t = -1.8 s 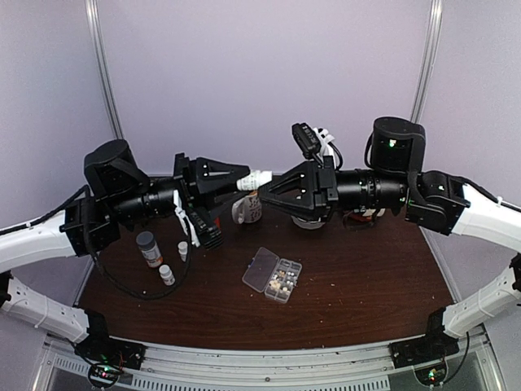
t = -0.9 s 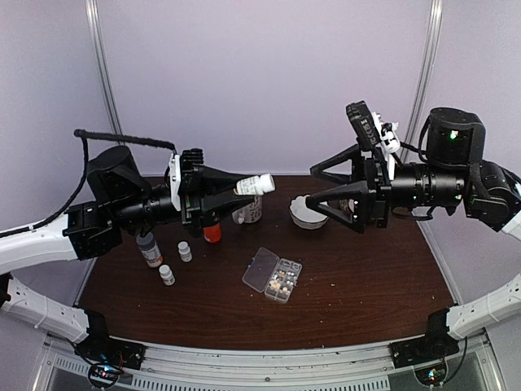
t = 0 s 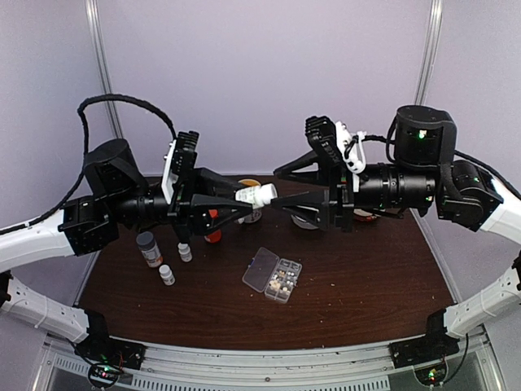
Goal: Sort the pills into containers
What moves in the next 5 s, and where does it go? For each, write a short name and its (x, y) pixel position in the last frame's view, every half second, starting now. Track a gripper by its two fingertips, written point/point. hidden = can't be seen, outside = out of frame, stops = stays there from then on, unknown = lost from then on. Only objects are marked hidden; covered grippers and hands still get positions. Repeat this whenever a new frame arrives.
small white pill bottle: (256, 196) (256, 200) (256, 200) (256, 200) (255, 199) (255, 201) (258, 203) (270, 207) (309, 225) (325, 241) (328, 240)
robot's left gripper: (251, 192)/(251, 206) (252, 196)/(251, 210) (252, 197)/(251, 210) (252, 197)/(251, 211) (249, 195)/(248, 209) (251, 197)/(251, 211) (251, 200)/(250, 215) (252, 196)/(251, 232) (222, 191)/(241, 228) (178, 200)/(209, 217) (170, 211)/(201, 220)
robot's right gripper: (272, 203)/(276, 174) (267, 204)/(269, 179) (267, 204)/(268, 189) (267, 206)/(268, 190) (263, 203)/(265, 189) (256, 218)/(261, 186) (258, 214)/(261, 196) (266, 211)/(269, 198) (314, 226)/(320, 219) (326, 239)/(333, 236) (327, 237)/(334, 234)

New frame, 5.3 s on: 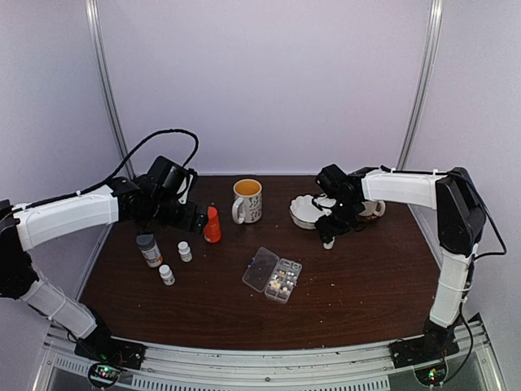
orange pill bottle: (211, 226) (211, 226) (211, 226) (211, 226) (211, 226) (212, 218) (229, 191) (241, 164) (245, 158) (246, 157) (248, 161)
orange bottle cap: (208, 213) (208, 213) hidden hidden hidden (209, 201) (216, 177) (219, 151) stops
robot's left gripper: (176, 213)/(206, 220) (188, 205)/(213, 210) (194, 212)/(218, 217) (197, 217)/(215, 221) (200, 213)/(217, 217) (201, 209)/(216, 213) (211, 174)/(223, 174) (220, 153)/(225, 147) (223, 148)/(224, 141) stops
robot's right gripper: (324, 240)/(341, 230) (325, 218)/(346, 207) (329, 211)/(352, 201) (328, 213)/(350, 203) (330, 212)/(352, 202) (328, 202)/(356, 193) (314, 189)/(338, 191) (278, 164)/(289, 165) (258, 166)/(267, 160) (252, 171)/(258, 165) (251, 175)/(259, 166)

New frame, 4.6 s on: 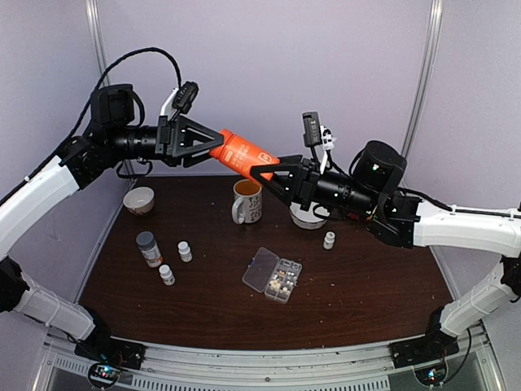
orange pill bottle: (247, 157) (248, 162) (243, 183) (246, 191) (241, 193) (235, 202) (237, 201) (235, 203) (234, 204) (242, 193) (244, 188)
orange bottle cap: (220, 143) (220, 148) (215, 173) (217, 182) (209, 186) (203, 196) (205, 195) (204, 196) (201, 199) (210, 185) (214, 178)
robot's left gripper: (224, 149)/(223, 141) (224, 153)/(222, 145) (223, 172)/(222, 160) (205, 147)/(201, 158) (198, 165)/(192, 226) (209, 170)/(202, 228) (208, 164)/(206, 219) (211, 174)/(207, 218) (211, 185)/(207, 216) (220, 171)/(213, 196) (224, 179)/(218, 181)
robot's right gripper: (252, 170)/(258, 165) (250, 181)/(260, 166) (249, 202)/(263, 175) (253, 211)/(263, 189) (251, 209)/(255, 196) (248, 212)/(250, 201) (248, 213)/(251, 202) (247, 214)/(250, 203) (245, 216)/(248, 204) (253, 210)/(260, 186) (254, 210)/(267, 177)

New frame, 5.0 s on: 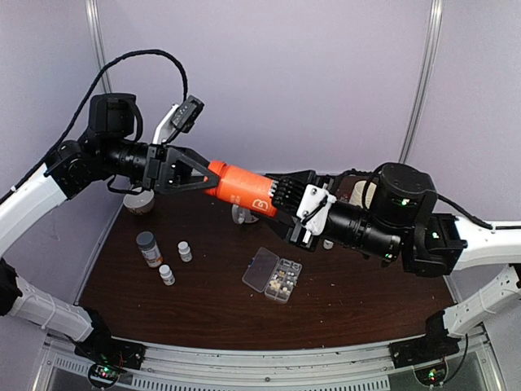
orange pill bottle: (244, 188) (251, 191) (266, 203) (246, 189) (234, 180) (230, 191) (227, 194) (230, 188) (245, 173) (267, 185) (291, 226)
orange bottle cap: (214, 178) (223, 178) (240, 194) (216, 175) (202, 166) (198, 176) (194, 181) (198, 175) (204, 154) (200, 156) (198, 170)
robot's left gripper: (224, 179)/(218, 181) (226, 178)/(219, 167) (191, 141)/(180, 158) (197, 141)/(185, 191) (200, 150)/(182, 213) (206, 148)/(193, 197) (207, 157)/(192, 208) (204, 167)/(195, 195) (213, 150)/(210, 157) (203, 147)/(205, 141) (200, 171)/(207, 170)
robot's right gripper: (254, 210)/(267, 177) (258, 211)/(273, 180) (269, 228)/(280, 205) (255, 208)/(251, 194) (252, 193)/(244, 184) (243, 206)/(238, 196) (241, 206)/(237, 196) (238, 206)/(236, 192) (248, 194)/(261, 167) (267, 200)/(283, 176) (295, 242)/(305, 224)

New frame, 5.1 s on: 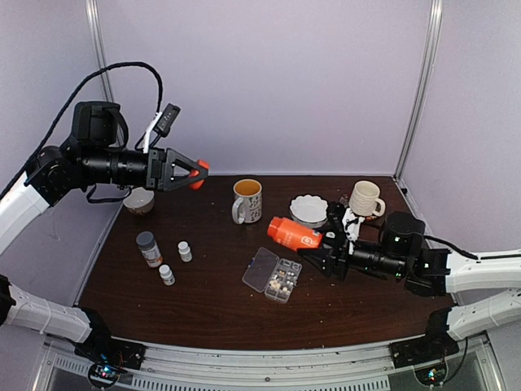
orange pill bottle: (295, 235) (308, 261) (306, 264) (305, 269) (305, 269) (306, 267) stops
orange bottle cap: (198, 174) (203, 195) (217, 237) (217, 253) (217, 261) stops
robot's left gripper: (198, 173)/(206, 173) (201, 193)/(211, 195) (210, 234)/(224, 238) (212, 255)/(226, 261) (207, 246)/(233, 257) (214, 233)/(236, 239) (248, 251)/(265, 254) (250, 251)/(263, 253) (251, 253)/(262, 255) (254, 255)/(260, 256) (252, 256)/(255, 256)
robot's right gripper: (299, 250)/(308, 233) (312, 274)/(320, 261) (309, 275)/(317, 264) (308, 280)/(316, 270) (306, 280)/(315, 271) (307, 275)/(316, 267) stops

